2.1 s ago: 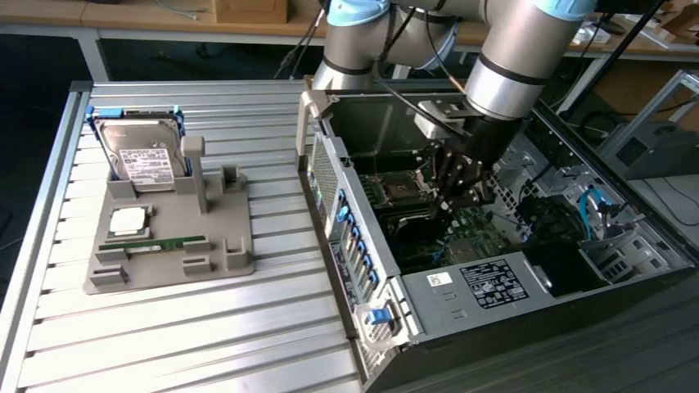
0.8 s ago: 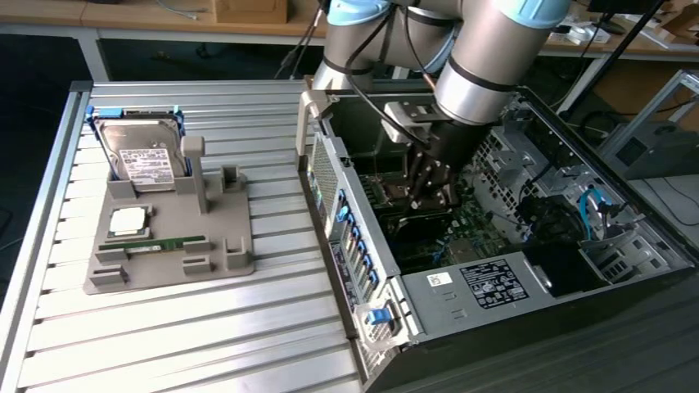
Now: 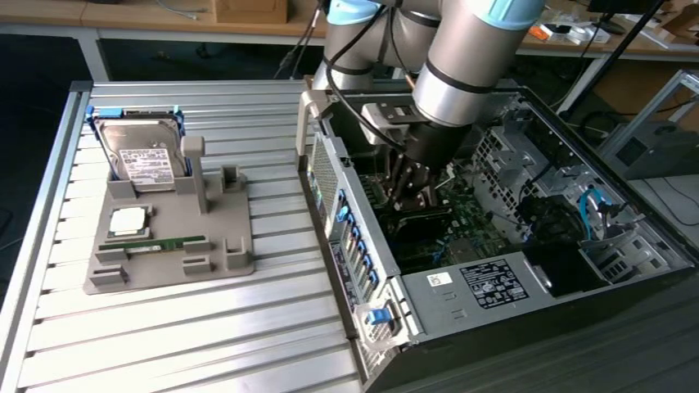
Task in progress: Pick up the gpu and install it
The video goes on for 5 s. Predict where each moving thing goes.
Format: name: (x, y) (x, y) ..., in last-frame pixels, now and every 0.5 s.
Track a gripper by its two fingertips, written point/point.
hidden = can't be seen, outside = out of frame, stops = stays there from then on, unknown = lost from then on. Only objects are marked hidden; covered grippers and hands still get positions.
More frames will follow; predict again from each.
gripper: (406, 199)/(406, 199) (402, 201)/(402, 202) (400, 203)/(400, 203) (397, 204)/(397, 204) (394, 205)/(394, 205) (392, 206)/(392, 207) (392, 207)/(392, 207) (392, 206)/(392, 206) (393, 202)/(393, 203) stops

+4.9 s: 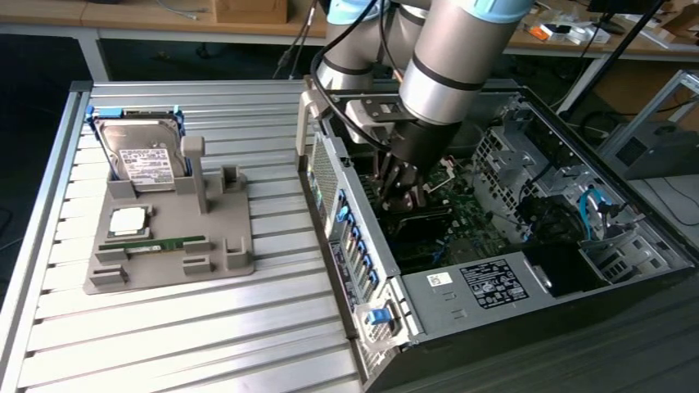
gripper: (395, 198)/(395, 198) (399, 197)/(399, 197) (402, 197)/(402, 197) (405, 196)/(405, 197) (412, 195)/(412, 196) (412, 195)/(412, 196) (410, 196)/(410, 196) (410, 196)/(410, 197) (410, 196)/(410, 197) (408, 193)/(412, 200) (406, 188)/(414, 205)

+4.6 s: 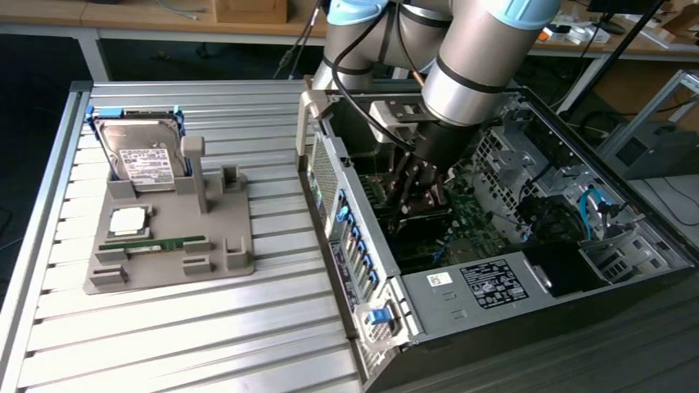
gripper: (407, 192)/(412, 202) (406, 188)/(414, 205) (406, 187)/(416, 207) (415, 190)/(425, 210) (418, 194)/(428, 214) (416, 198)/(427, 217) (416, 200)/(426, 218) (418, 206)/(423, 215) stops

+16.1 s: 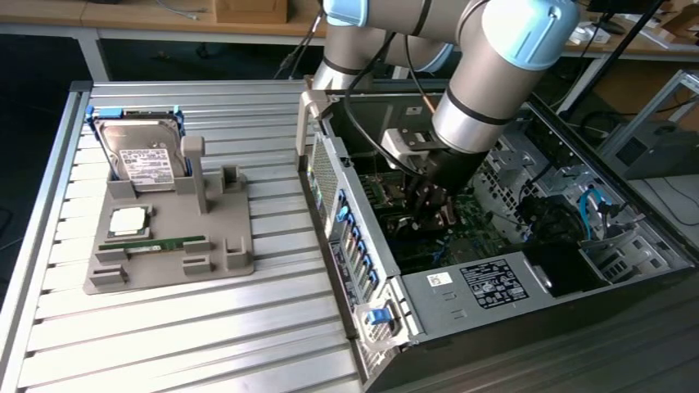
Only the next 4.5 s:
gripper: (417, 209)/(422, 218) (417, 209)/(422, 218) (417, 209)/(422, 218) (417, 211)/(421, 219) (417, 211)/(421, 220) (416, 210)/(422, 221) (414, 204)/(425, 225) (414, 204)/(425, 225) (417, 193)/(428, 214) (419, 189)/(428, 205)

